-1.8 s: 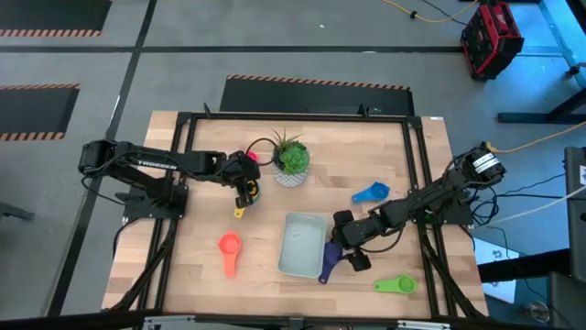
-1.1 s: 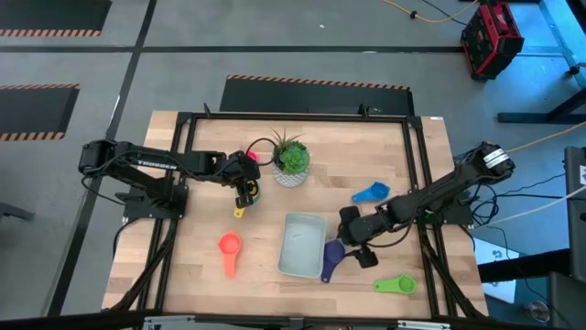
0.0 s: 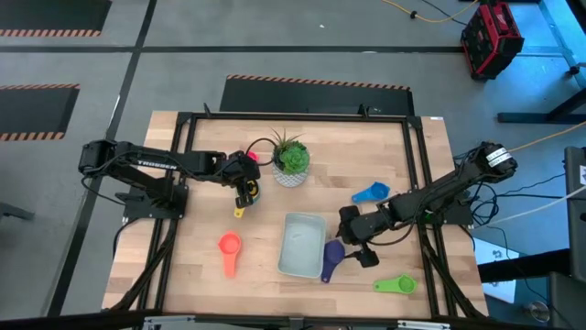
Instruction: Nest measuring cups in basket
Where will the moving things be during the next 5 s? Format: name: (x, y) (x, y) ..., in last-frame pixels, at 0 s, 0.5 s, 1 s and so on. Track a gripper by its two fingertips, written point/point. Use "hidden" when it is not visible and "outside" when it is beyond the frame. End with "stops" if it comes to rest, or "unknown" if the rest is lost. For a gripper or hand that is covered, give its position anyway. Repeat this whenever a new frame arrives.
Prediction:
purple measuring cup: (332, 258) (332, 258) (332, 258) (332, 257) (336, 256) (342, 250) (336, 227) (327, 203) (327, 191) stops
robot's left gripper: (256, 180)/(257, 186) (256, 180)/(257, 186) (256, 180)/(257, 186) (256, 180)/(257, 186) (256, 180)/(257, 186) (261, 178)/(262, 184) (279, 192)/(278, 198) (287, 208)/(286, 216) (299, 206)/(298, 213) (311, 199)/(311, 206) (309, 197)/(309, 204)
robot's right gripper: (344, 257)/(337, 237) (340, 258)/(334, 235) (338, 261)/(331, 238) (336, 261)/(331, 239) (337, 260)/(332, 241) (353, 254)/(349, 234) (336, 227)/(337, 208) (329, 206)/(338, 197) (326, 193)/(338, 189) stops

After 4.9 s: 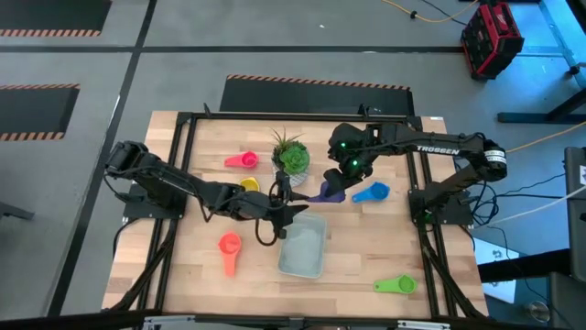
purple measuring cup: (329, 192) (329, 192) (327, 191) (325, 189) (323, 193) (286, 178) (258, 181) (251, 183) stops
robot's left gripper: (309, 198)/(309, 205) (309, 197)/(309, 199) (309, 200)/(309, 200) (308, 202)/(308, 202) (306, 210)/(306, 210) (273, 195)/(273, 195) (246, 202)/(246, 202) stops
robot's right gripper: (327, 196)/(338, 191) (327, 196)/(338, 191) (327, 196)/(338, 190) (331, 190)/(341, 181) (356, 175)/(365, 161) (359, 167)/(366, 150) (355, 164)/(360, 145) stops

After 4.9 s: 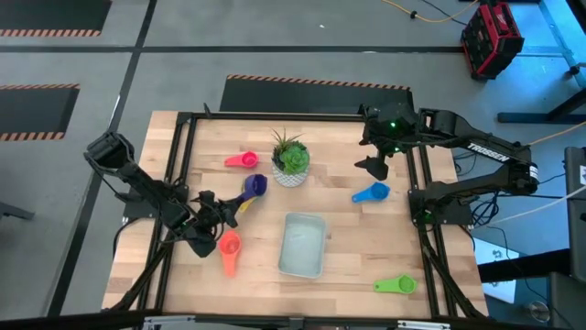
robot's left gripper: (244, 198)/(244, 198) (245, 201)/(246, 201) (246, 200)/(249, 202) (246, 205)/(251, 208) (248, 202)/(252, 207) (251, 201)/(253, 210) (224, 217)/(227, 225) (219, 226)/(222, 233) (221, 227)/(223, 235) (224, 231)/(227, 238) (224, 232)/(227, 239)
robot's right gripper: (355, 165)/(360, 145) (355, 165)/(360, 145) (355, 165)/(360, 145) (355, 165)/(360, 145) (356, 168)/(359, 148) (359, 188)/(363, 167) (362, 195)/(370, 178) stops

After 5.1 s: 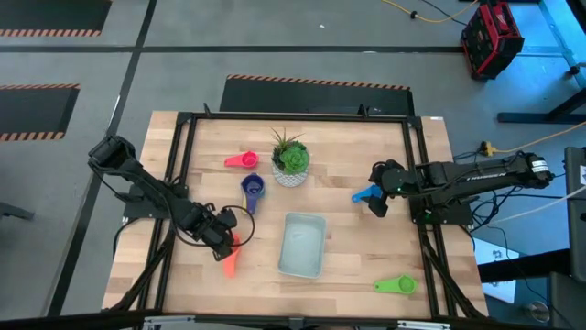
orange measuring cup: (230, 251) (229, 251) (229, 251) (232, 254) (248, 259) (265, 233) (264, 208) (258, 186) (255, 184) (252, 188) (253, 190)
robot's left gripper: (224, 232)/(227, 239) (226, 231)/(228, 236) (227, 233)/(227, 233) (232, 239)/(232, 239) (251, 244)/(251, 244) (272, 215)/(272, 215) (270, 186)/(270, 187) (259, 165)/(259, 165) (251, 169)/(251, 169) (249, 172)/(249, 172) (248, 170)/(250, 174)

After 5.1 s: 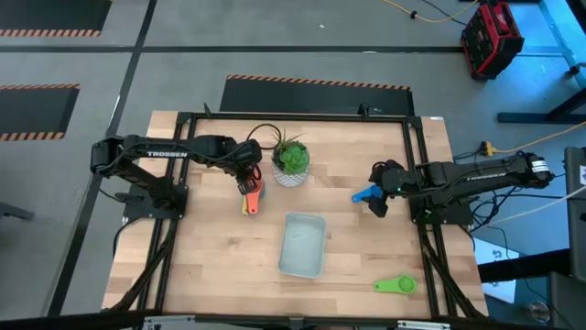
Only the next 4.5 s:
blue measuring cup: (373, 192) (373, 192) (373, 192) (373, 192) (373, 192) (373, 192) (374, 192) (366, 184) (358, 176) (350, 168)
robot's left gripper: (248, 169)/(250, 175) (247, 169)/(251, 176) (247, 169)/(251, 176) (247, 169)/(251, 176) (247, 169)/(251, 176) (247, 169)/(251, 176) (247, 169)/(251, 176) (248, 168)/(252, 175) (254, 167)/(257, 175) (265, 174)/(267, 182)
robot's right gripper: (361, 198)/(369, 181) (362, 200)/(370, 185) (376, 186)/(388, 173) (380, 185)/(392, 173) (379, 188)/(390, 176) (379, 188)/(385, 180) (381, 185)/(383, 182) (382, 184)/(383, 183) (375, 175)/(376, 174) (359, 161)/(360, 160)

